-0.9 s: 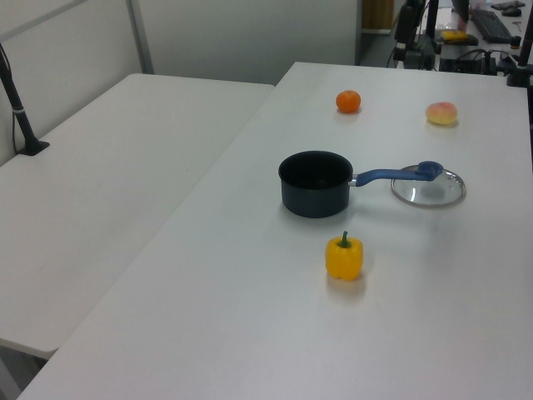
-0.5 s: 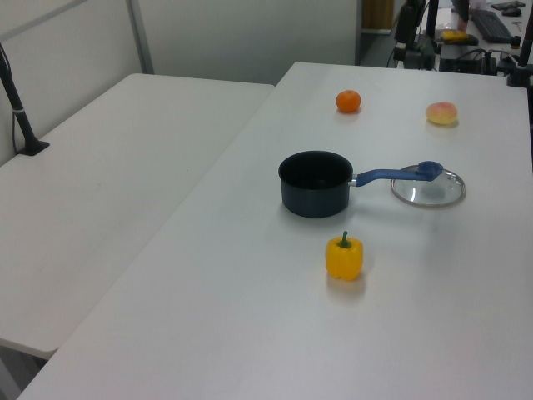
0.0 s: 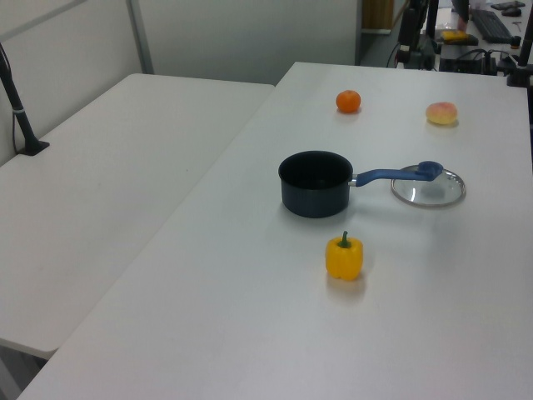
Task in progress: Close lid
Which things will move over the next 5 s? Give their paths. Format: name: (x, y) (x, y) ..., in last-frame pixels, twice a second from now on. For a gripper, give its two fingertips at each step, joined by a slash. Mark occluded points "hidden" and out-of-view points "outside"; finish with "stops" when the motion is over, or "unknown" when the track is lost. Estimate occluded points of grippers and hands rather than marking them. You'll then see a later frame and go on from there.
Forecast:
glass lid with blue knob: (428, 184) (428, 184) (428, 184) (428, 184) (428, 184) (428, 184) (428, 184) (427, 183) (424, 160) (413, 111) (374, 114)
gripper: (410, 48)/(401, 62) (434, 83)/(432, 98) (453, 103)/(456, 118) (448, 131)/(451, 149) (435, 142)/(436, 161) (429, 149)/(430, 169) (427, 161)/(428, 179) (427, 166)/(428, 180) (423, 143)/(424, 157) (416, 90)/(416, 103) (374, 96)/(370, 106)

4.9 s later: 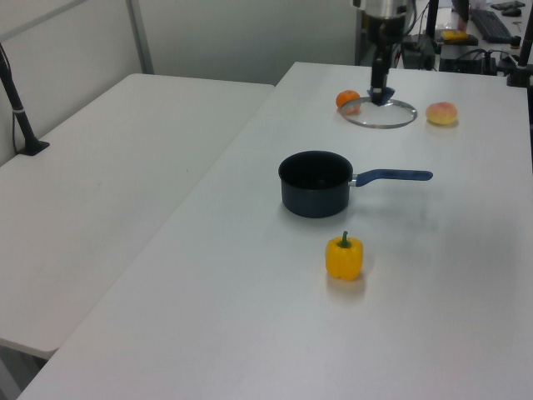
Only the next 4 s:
glass lid with blue knob: (379, 110) (339, 143) (316, 163) stops
gripper: (379, 93)/(376, 103) (339, 127)/(330, 138) (319, 146)/(309, 157) (319, 147)/(309, 159) (319, 148)/(310, 161) (321, 141)/(309, 161) (337, 105)/(321, 123) (422, 40)/(404, 53) (438, 32)/(425, 43)

